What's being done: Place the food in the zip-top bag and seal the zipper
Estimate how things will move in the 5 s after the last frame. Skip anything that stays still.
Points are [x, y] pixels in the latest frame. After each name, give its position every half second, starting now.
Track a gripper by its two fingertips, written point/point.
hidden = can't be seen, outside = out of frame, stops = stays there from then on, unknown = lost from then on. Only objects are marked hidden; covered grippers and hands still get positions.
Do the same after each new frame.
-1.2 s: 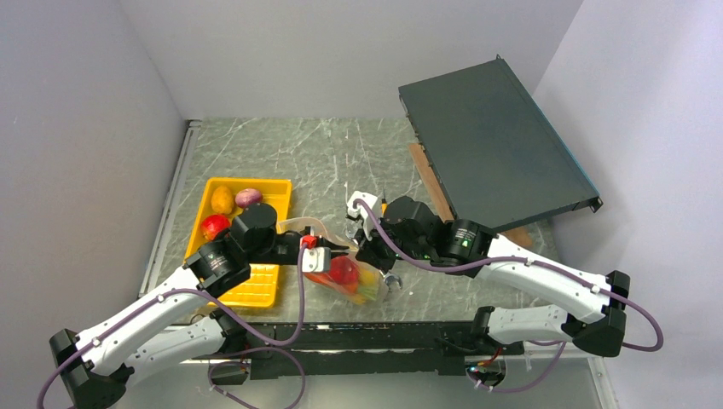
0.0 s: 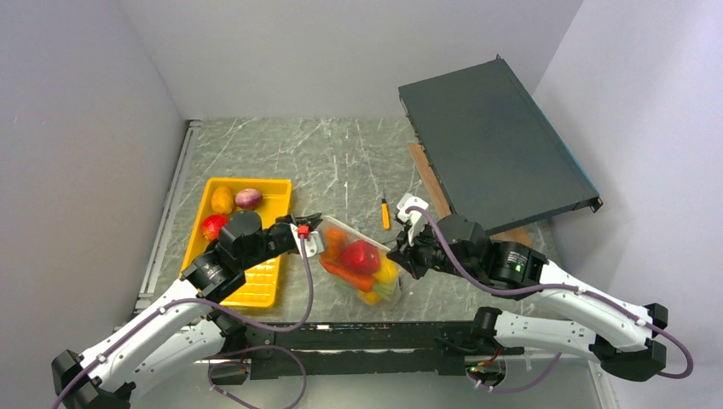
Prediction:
clear zip-top bag of toy vegetables: [358, 262] [359, 261] [363, 260] [368, 261] [358, 237] [329, 187] [319, 159] [316, 144] [335, 153] [348, 153] [348, 153]
robot's left gripper: [320, 216]/[320, 217] [314, 210]/[315, 210] [315, 210]/[315, 210] [288, 187]/[308, 215] [232, 168]/[265, 181] [222, 168]/[256, 178] [225, 168]/[258, 178] [229, 168]/[260, 179] [230, 169]/[261, 180] [226, 169]/[258, 180] [210, 177]/[255, 187]
robot's right gripper: [388, 254]/[388, 254] [394, 253]/[394, 253] [397, 254]/[398, 254] [396, 253]/[396, 253] [366, 203]/[366, 203] [330, 152]/[331, 152] [296, 117]/[296, 117] [346, 131]/[346, 131] [354, 138]/[359, 136] [330, 169]/[344, 161] [385, 176]/[425, 156]

